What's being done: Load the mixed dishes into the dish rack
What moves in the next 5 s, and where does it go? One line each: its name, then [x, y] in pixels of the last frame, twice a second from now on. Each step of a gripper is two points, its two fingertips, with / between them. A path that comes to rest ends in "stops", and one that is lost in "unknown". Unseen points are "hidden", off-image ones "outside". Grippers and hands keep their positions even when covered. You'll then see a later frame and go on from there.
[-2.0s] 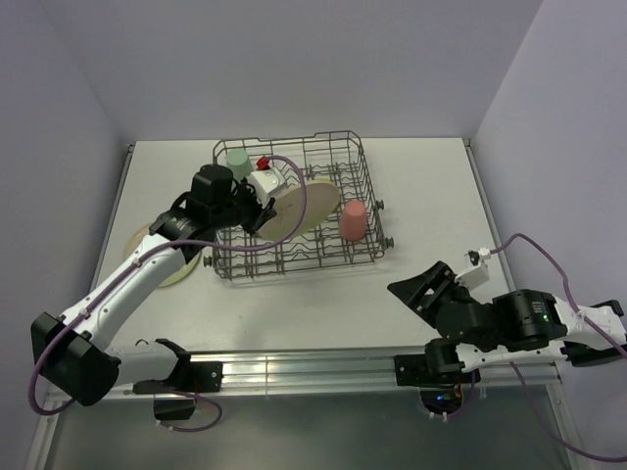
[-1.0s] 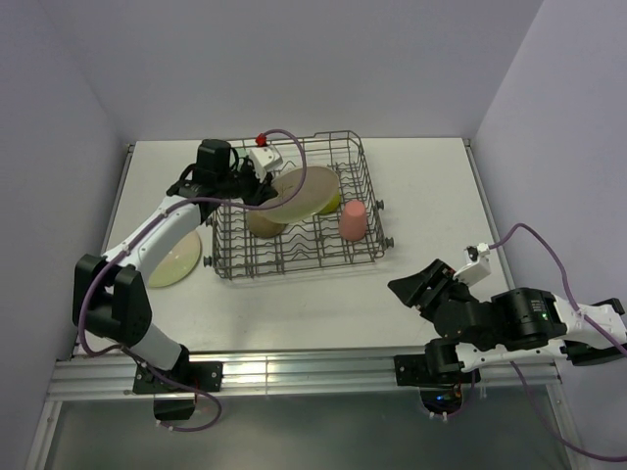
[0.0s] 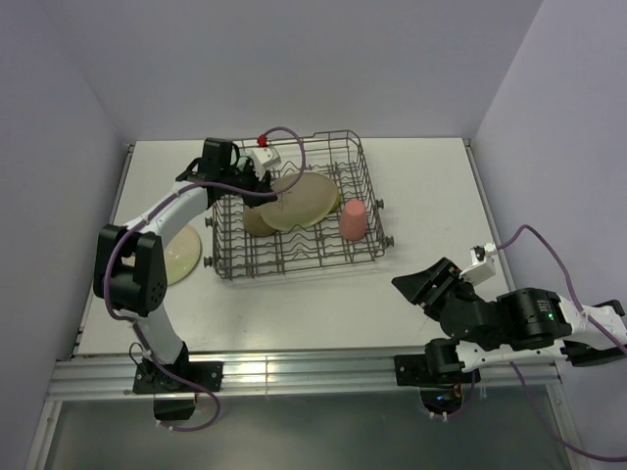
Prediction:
robot's left gripper: [274, 194]/[276, 198] [269, 194]/[275, 202] [257, 184]/[274, 204] [238, 172]/[265, 189] [152, 241]/[176, 215] [135, 284]/[143, 258] [131, 303]/[137, 279] [134, 282]/[134, 282] stops
robot's right gripper: [393, 279]/[408, 289] [393, 279]/[408, 289] [393, 279]/[408, 289] [387, 285]/[405, 292] [379, 294]/[398, 298] [378, 297]/[397, 299] [374, 297]/[393, 300] [366, 299]/[385, 301] [323, 303]/[345, 300] [231, 300]/[250, 298] [185, 291]/[201, 301]

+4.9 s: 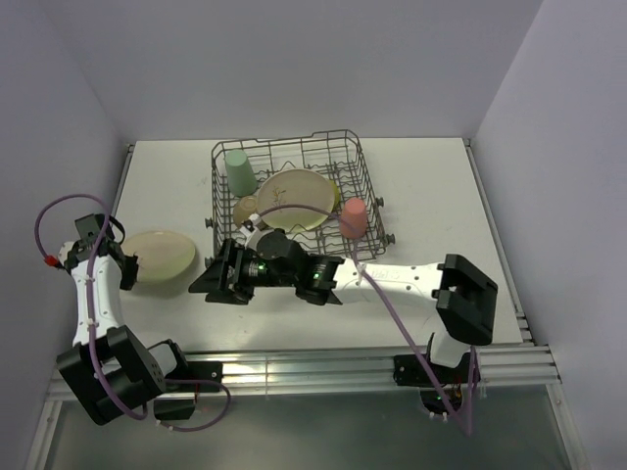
beige and green plate: [157, 257] [159, 257] [160, 257] [162, 256] [163, 256] [163, 257] [163, 257] [165, 259] [168, 261] [172, 265] [171, 258]
robot's left gripper: [132, 281]/[132, 281] [133, 280]/[133, 280] [132, 277]/[132, 277] [135, 277]/[135, 277] [138, 277]/[138, 277] [137, 276]/[137, 276] [138, 276]/[138, 276] [141, 275]/[141, 275] [141, 276]/[141, 276] [142, 275]/[142, 275] [139, 265]/[139, 265]
robot's right gripper: [190, 289]/[206, 298] [172, 287]/[181, 300] [175, 278]/[189, 292] [186, 284]/[203, 292] [179, 281]/[195, 287] [181, 289]/[201, 280] [176, 296]/[190, 274] [184, 298]/[192, 274] [171, 290]/[178, 265] [163, 285]/[170, 262] [162, 270]/[164, 260]

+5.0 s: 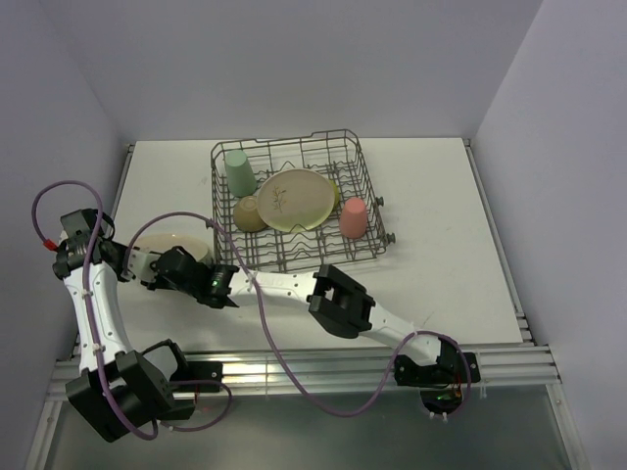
beige and green plate: [171, 258] [168, 257] [167, 268] [168, 267] [171, 273] [171, 277] [201, 233] [270, 200] [300, 228] [294, 218] [292, 221]
robot's left gripper: [139, 265]/[139, 265] [124, 269]/[133, 251] [105, 270]/[123, 232] [104, 255]/[121, 218] [54, 230]/[72, 186] [54, 246]/[74, 202] [69, 258]/[89, 216] [86, 263]/[106, 223] [101, 263]/[120, 226] [111, 261]/[130, 225] [118, 260]/[135, 225]
robot's right gripper: [162, 270]/[164, 260] [151, 268]/[153, 262] [136, 271]/[138, 266] [157, 271]/[159, 267] [160, 273]/[162, 269] [161, 266]/[164, 262] [200, 211]/[204, 209] [291, 170]/[293, 172] [327, 205]/[328, 209] [325, 202]/[325, 207] [310, 202]/[311, 206]

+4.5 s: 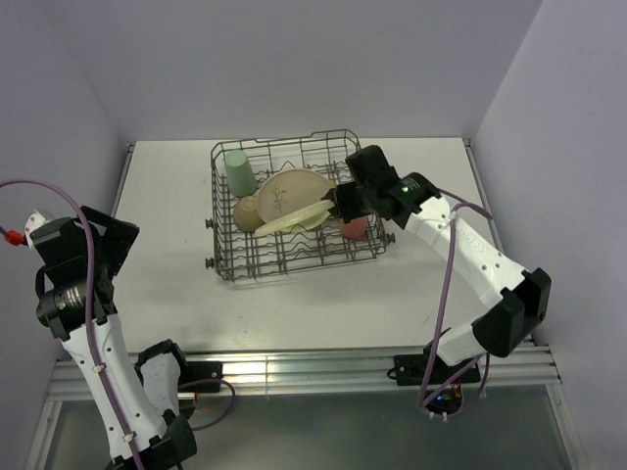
robot's left gripper: [112, 261]/[131, 225] [118, 260]/[136, 225] [120, 260]/[138, 226] [122, 262]/[139, 228] [124, 264]/[142, 230] [125, 264]/[142, 231] [127, 266]/[144, 233] [128, 268]/[145, 235] [128, 269]/[145, 236] [129, 270]/[146, 238] [148, 258]/[170, 230]
robot's right gripper: [324, 201]/[325, 205] [310, 203]/[311, 208] [312, 206]/[314, 211] [317, 204]/[318, 208] [320, 210]/[322, 214] [322, 209]/[323, 213] [319, 210]/[321, 214] [314, 187]/[319, 207] [316, 182]/[321, 204] [327, 166]/[332, 189] [334, 167]/[354, 182]

